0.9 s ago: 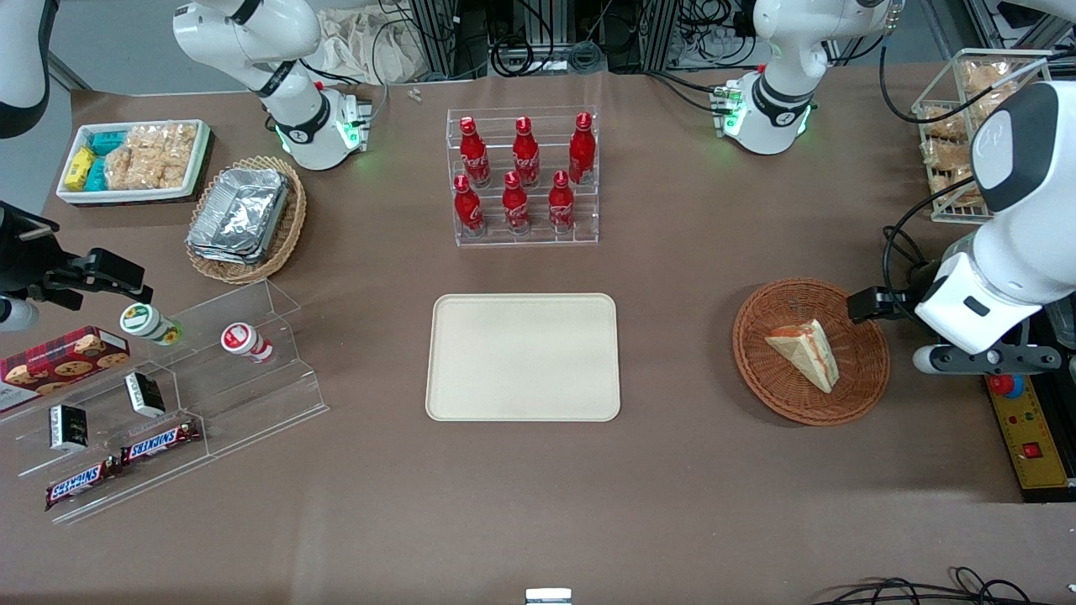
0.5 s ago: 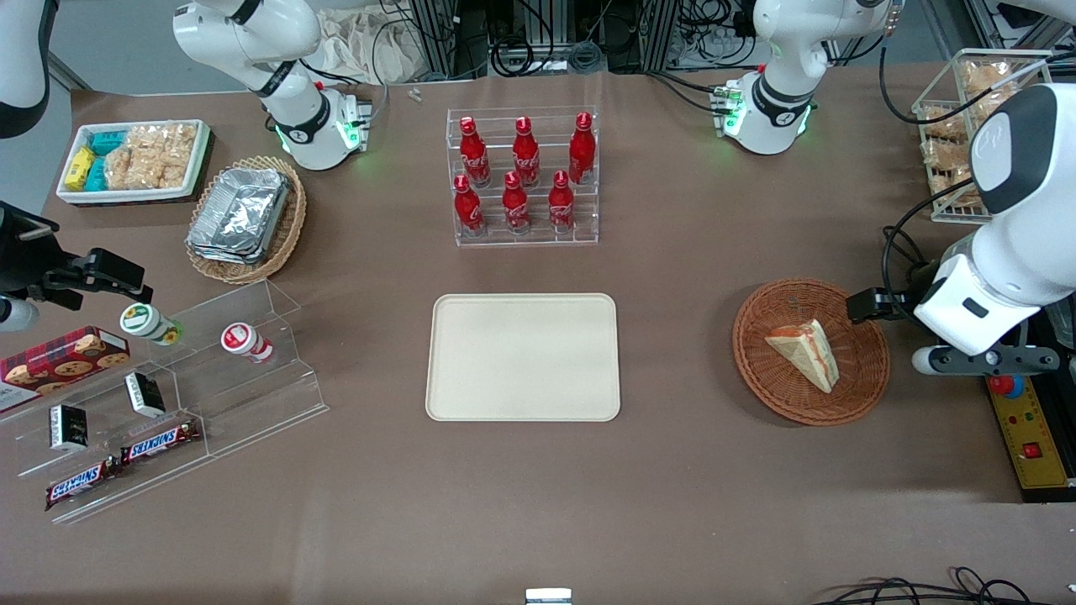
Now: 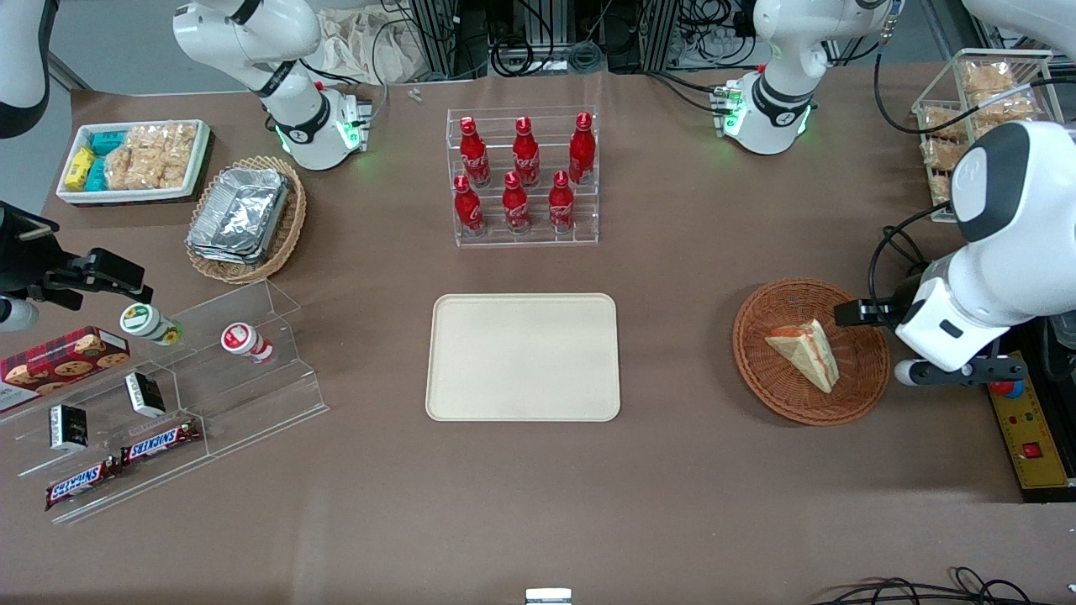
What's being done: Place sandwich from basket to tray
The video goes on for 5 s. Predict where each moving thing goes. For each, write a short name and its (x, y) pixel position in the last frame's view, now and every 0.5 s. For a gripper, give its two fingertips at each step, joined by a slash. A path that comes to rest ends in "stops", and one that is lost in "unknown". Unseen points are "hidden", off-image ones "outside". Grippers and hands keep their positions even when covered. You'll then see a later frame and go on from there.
triangular sandwich: (807, 353) (807, 353) (807, 353) (807, 353) (812, 355) (817, 358) (823, 361) (801, 343) (746, 328) (639, 348) (597, 359)
gripper: (843, 330)/(905, 326) (825, 354)/(877, 340) (803, 366)/(844, 341) (802, 358)/(841, 333) (796, 354)/(831, 328) (796, 356)/(816, 338) (810, 360)/(821, 350) (846, 330)/(856, 324) (742, 301)/(754, 300) (615, 331)/(625, 330) (588, 342)/(598, 343)

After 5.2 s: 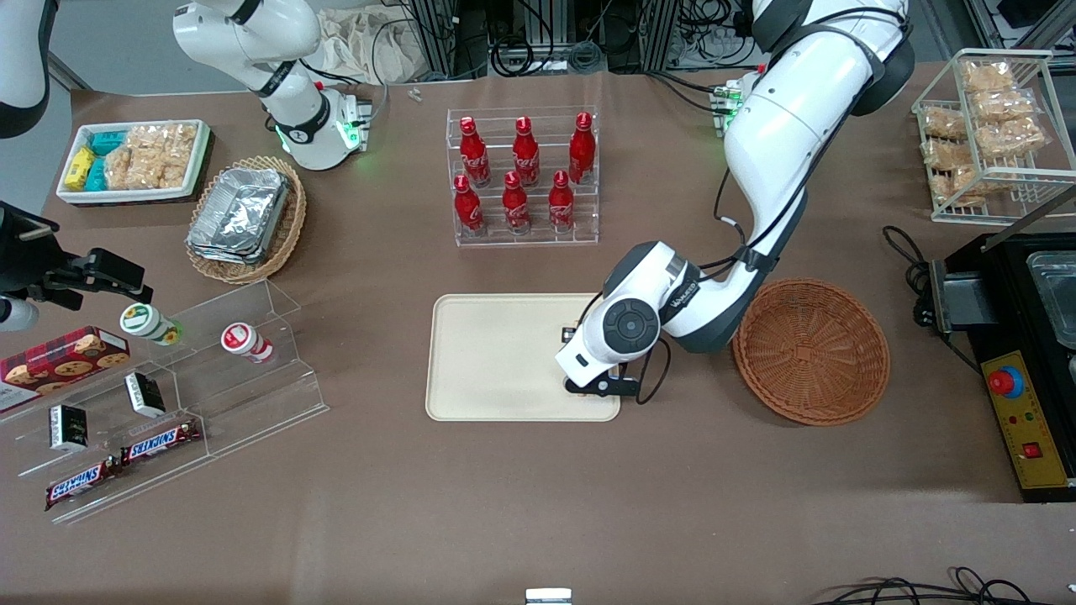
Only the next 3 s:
gripper: (587, 344)/(596, 344) (583, 345)/(610, 346) (613, 345)/(664, 342) (716, 307)/(776, 303) (797, 281)/(861, 278) (836, 279)/(902, 275) (870, 276)/(935, 275)

